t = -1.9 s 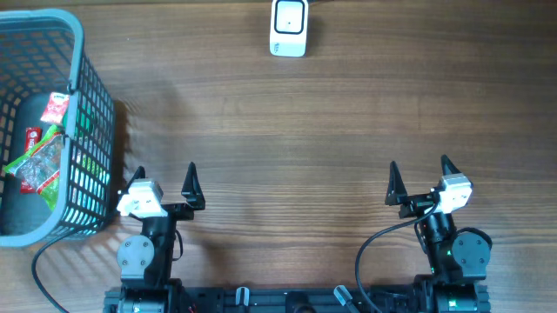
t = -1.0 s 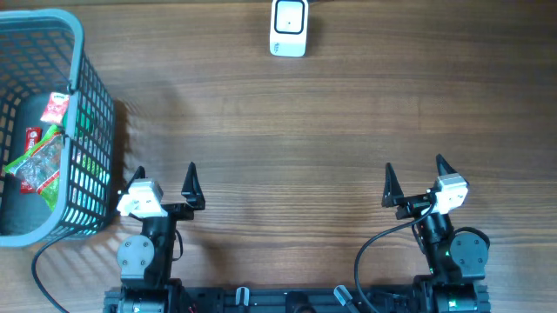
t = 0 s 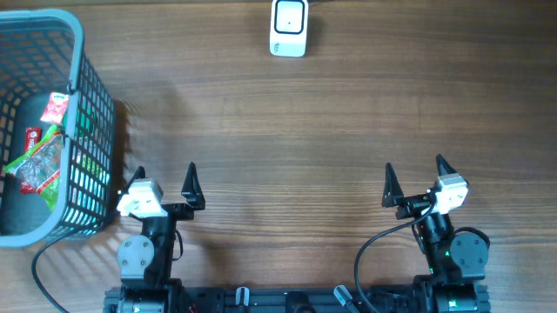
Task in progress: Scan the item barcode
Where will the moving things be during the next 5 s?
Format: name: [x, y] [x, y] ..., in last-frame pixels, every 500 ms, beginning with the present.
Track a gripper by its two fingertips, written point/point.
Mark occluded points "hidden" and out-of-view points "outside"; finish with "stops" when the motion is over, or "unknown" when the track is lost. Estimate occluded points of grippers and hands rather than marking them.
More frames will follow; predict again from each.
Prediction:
robot's left gripper: [144, 168]/[189, 164] [158, 162]/[203, 166] [164, 166]/[206, 171] [166, 152]/[210, 157] [188, 160]/[226, 157] [177, 151]/[218, 143] [103, 117]/[152, 89] outside/[18, 63] [0, 136]/[18, 85] [43, 143]/[58, 99] [61, 138]/[80, 98]

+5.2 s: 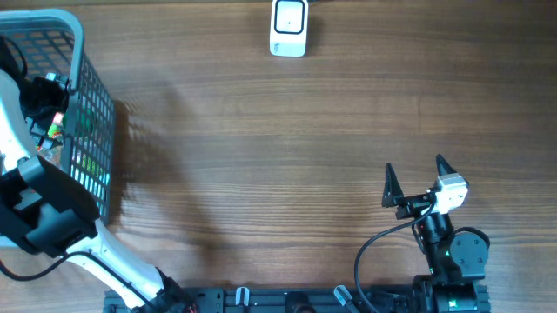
small jar with green lid: [80, 122] [80, 122] [80, 122] hidden hidden hidden [55, 108] hidden [204, 106] [303, 150] [325, 163]
robot's left gripper: [61, 141]/[80, 101] [73, 149]/[92, 112] [79, 142]/[98, 106] [92, 142]/[104, 120] [93, 147]/[106, 126] [75, 133]/[88, 109] [38, 121]/[52, 90] [27, 113]/[38, 77] [198, 112]/[224, 91] [293, 159]/[320, 147] [310, 172]/[332, 159]

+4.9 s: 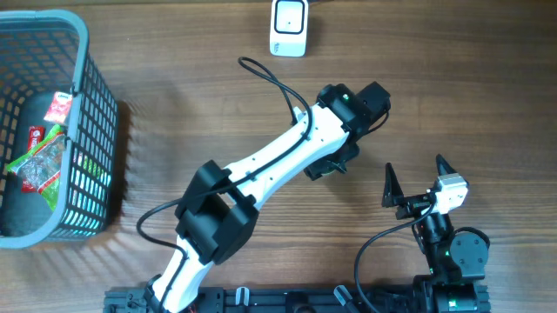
small jar with green lid: [326, 162] [321, 170] [317, 177] stops
green snack bag: [53, 165] [53, 165] [53, 165] [53, 165] [53, 165] [53, 165] [53, 165] [53, 165] [53, 165] [53, 165] [39, 160]
robot's left gripper: [310, 170]/[333, 158] [305, 188]/[327, 175] [298, 194]/[332, 173] [299, 172]/[338, 147] [227, 142]/[268, 110] [84, 119]/[122, 72] outside [32, 177]/[45, 134] [41, 198]/[56, 159] [59, 185]/[59, 185] [37, 173]/[37, 173]

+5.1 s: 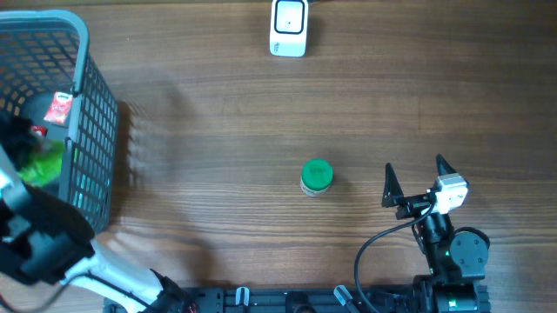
green snack bag: [37, 159] [68, 130] [106, 102] [164, 116] [238, 166] [273, 190] [272, 190] [265, 188] [252, 183] stops
robot's left gripper: [23, 163]/[23, 163] outside [34, 109]/[34, 109] [226, 127]/[226, 127] [251, 196]/[280, 177] [264, 165]/[264, 165] [271, 196]/[274, 195] [243, 183]/[255, 177] [117, 118]/[158, 73] [7, 177]/[14, 123] [63, 197]/[78, 161]

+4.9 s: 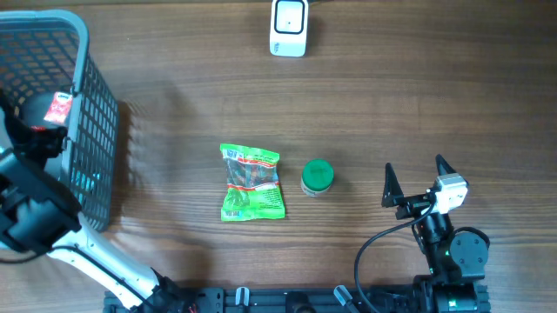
light blue packet: [63, 191] [55, 143] [47, 95] [200, 117] [219, 168] [217, 178] [210, 177] [205, 177] stops
robot's left gripper: [58, 196]/[72, 159] [79, 195]/[79, 194] outside [203, 112]/[204, 111] [219, 164]/[220, 163] [186, 135]/[223, 105] outside/[4, 66] [19, 140]/[27, 95] [44, 136]/[53, 97] [50, 136]/[59, 106] [49, 146]/[60, 114]

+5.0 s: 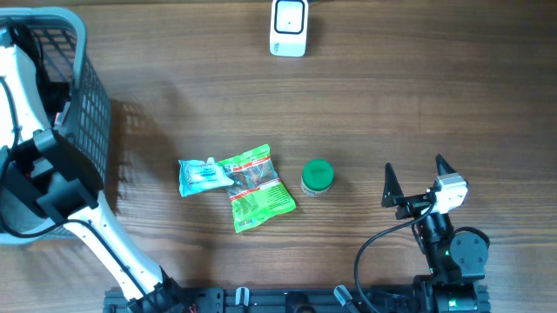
robot's left gripper: [49, 146]/[60, 114] [40, 146]/[55, 110] outside outside outside outside [10, 140]/[9, 96] [49, 149]/[51, 111] [52, 137]/[53, 119] [49, 129]/[49, 129] outside

